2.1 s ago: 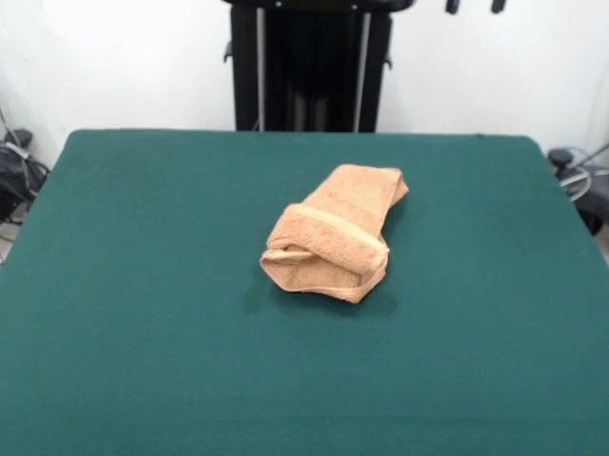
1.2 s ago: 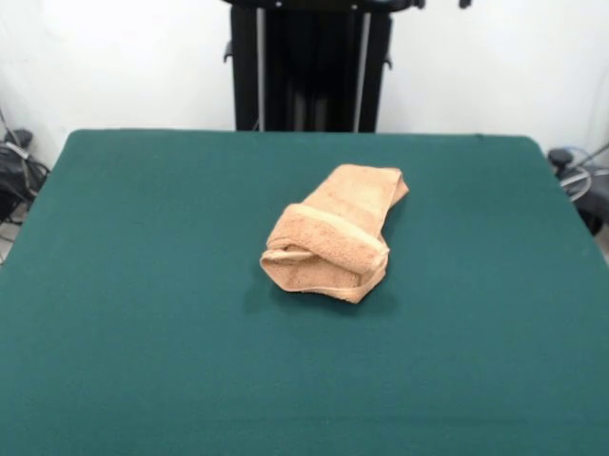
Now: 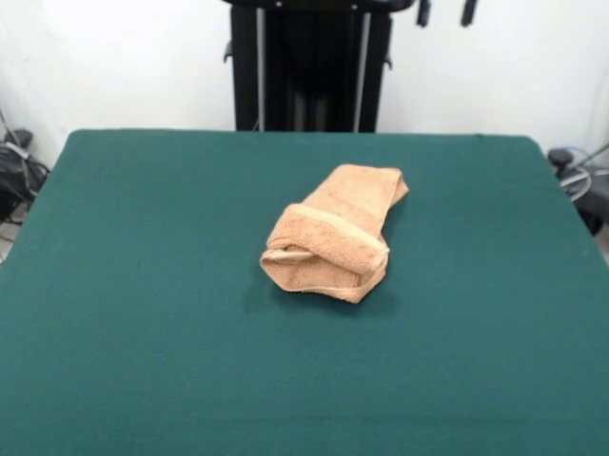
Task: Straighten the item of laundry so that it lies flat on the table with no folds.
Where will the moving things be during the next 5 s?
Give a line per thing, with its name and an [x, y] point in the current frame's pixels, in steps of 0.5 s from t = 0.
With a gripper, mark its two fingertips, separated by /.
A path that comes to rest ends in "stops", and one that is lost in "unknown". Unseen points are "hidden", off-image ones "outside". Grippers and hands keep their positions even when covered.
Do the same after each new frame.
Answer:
gripper: [465, 24]/[433, 25] [414, 54]/[382, 54] [398, 88]/[368, 88] [402, 111]/[374, 111] [399, 117]/[371, 117] [401, 132]/[374, 133] [407, 130]/[379, 130] [416, 111]/[386, 111] [411, 119]/[382, 119] [404, 125]/[375, 124] [405, 114]/[378, 114]

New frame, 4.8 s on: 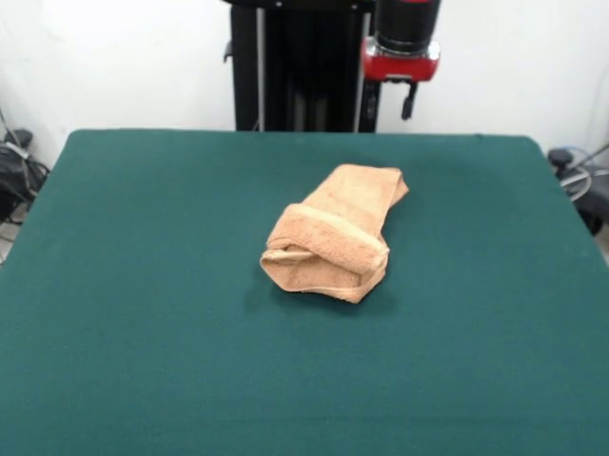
gripper: [404, 118]/[376, 118] [410, 101]/[383, 101] [413, 90]/[386, 90] [411, 111]/[384, 111] [407, 135]/[380, 135] [402, 158]/[376, 157] [399, 172]/[373, 172] [399, 172]/[373, 173] [399, 171]/[373, 173] [399, 172]/[373, 173] [400, 177]/[373, 178]

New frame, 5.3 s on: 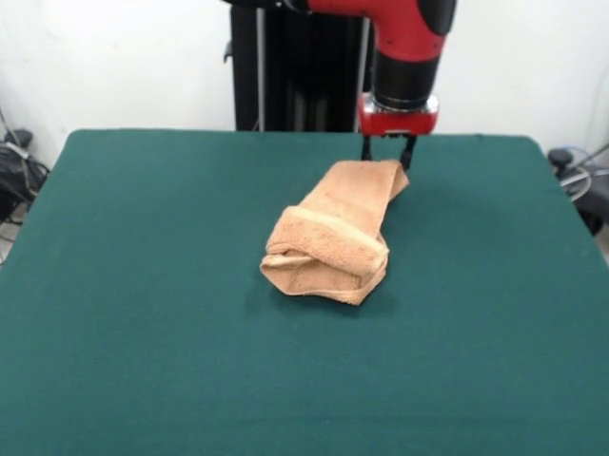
orange towel: [335, 234] [336, 235] [336, 236] [336, 240] [335, 244] [334, 243] [334, 243] [334, 243] [343, 227] [366, 185] [407, 150]
gripper: [400, 171]/[373, 172] [399, 161]/[371, 162] [392, 163]/[363, 164] [393, 185]/[364, 186] [392, 199]/[362, 200] [388, 208]/[359, 209] [371, 209]/[371, 209] [371, 209]/[371, 209] [379, 173]/[379, 173] [394, 107]/[394, 107] [422, 54]/[422, 54]

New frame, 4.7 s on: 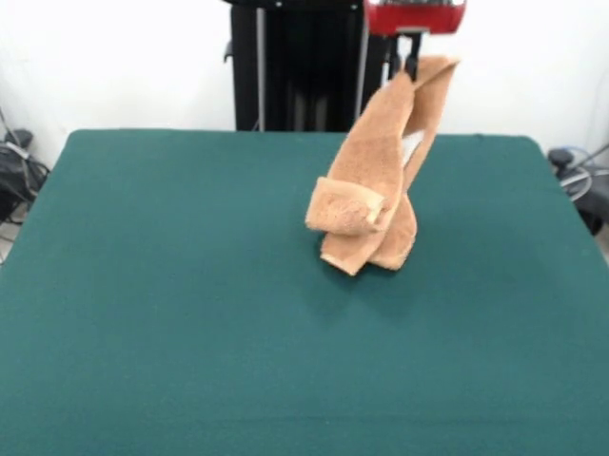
orange towel: [379, 169] [426, 137] [478, 104] [520, 77] [505, 65] [508, 75] [473, 77] [428, 95] [399, 102] [379, 102] [371, 97]
gripper: [404, 82]/[404, 82] [448, 23]/[448, 23] outside outside outside outside outside outside outside outside outside

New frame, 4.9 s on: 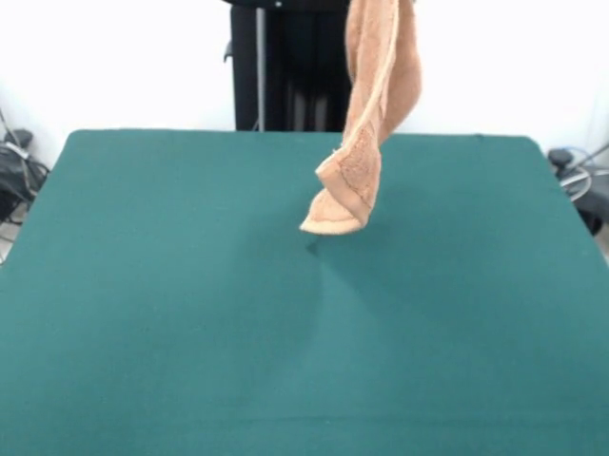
orange towel: [369, 99] [376, 90] [346, 100] [283, 106] [253, 112] [236, 115] [214, 114] [195, 109] [179, 107] [170, 114] [167, 123]

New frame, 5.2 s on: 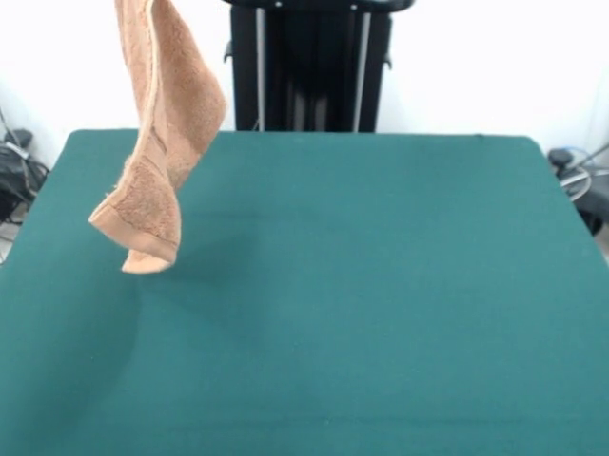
orange towel: [161, 126] [153, 140] [164, 168] [201, 191] [249, 203] [289, 212] [310, 228] [317, 237] [323, 239] [325, 236] [325, 235]
gripper: outside outside [156, 26]/[156, 26] [210, 52]/[210, 52] [271, 59]/[271, 59] [324, 73]/[324, 73] [336, 93]/[336, 93] [347, 116]/[347, 116] [366, 122]/[366, 122] stops

